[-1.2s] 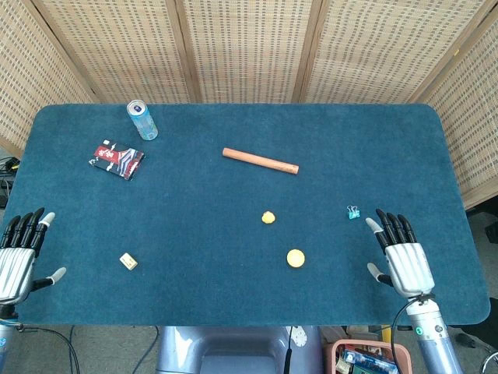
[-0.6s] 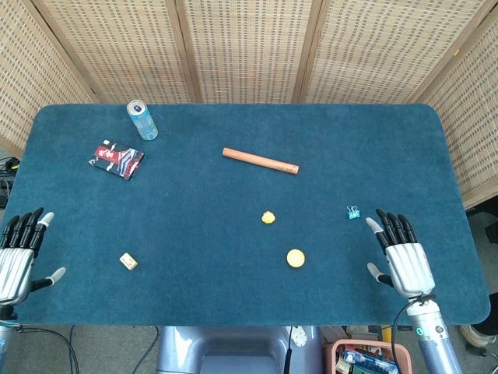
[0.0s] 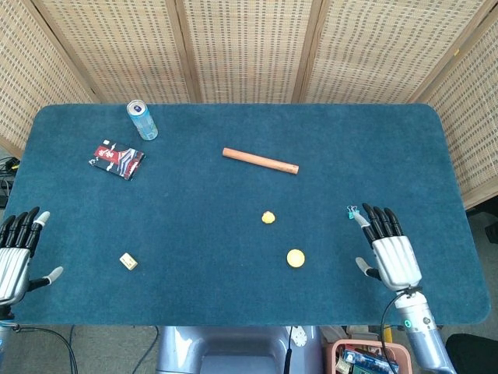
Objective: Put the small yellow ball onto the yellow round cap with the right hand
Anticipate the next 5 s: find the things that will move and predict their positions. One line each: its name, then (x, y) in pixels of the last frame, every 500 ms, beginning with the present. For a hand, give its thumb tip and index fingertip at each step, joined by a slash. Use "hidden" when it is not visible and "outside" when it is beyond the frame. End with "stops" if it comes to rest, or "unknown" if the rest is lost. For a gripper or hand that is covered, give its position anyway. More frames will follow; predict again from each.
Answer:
small yellow ball: (268, 217) (268, 217) hidden hidden (268, 217) (268, 219) (270, 222) (282, 227) (296, 233) (295, 256) (291, 260)
right robot hand: (358, 259)/(355, 213) (306, 231)/(296, 196) (263, 228)/(253, 199) (264, 224)/(253, 200) (270, 223)/(262, 206) (271, 224)/(265, 212) (272, 226)/(267, 215) (284, 231)/(278, 220) (300, 237)/(293, 226) (298, 261)/(290, 249) (294, 266)/(287, 253)

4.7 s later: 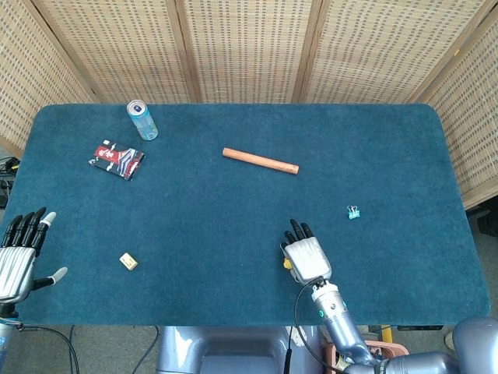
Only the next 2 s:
right robot hand: (293, 268)/(286, 256) (294, 264)/(287, 251) (296, 265)/(286, 244) (300, 261)/(288, 230) (304, 255)/(291, 217)

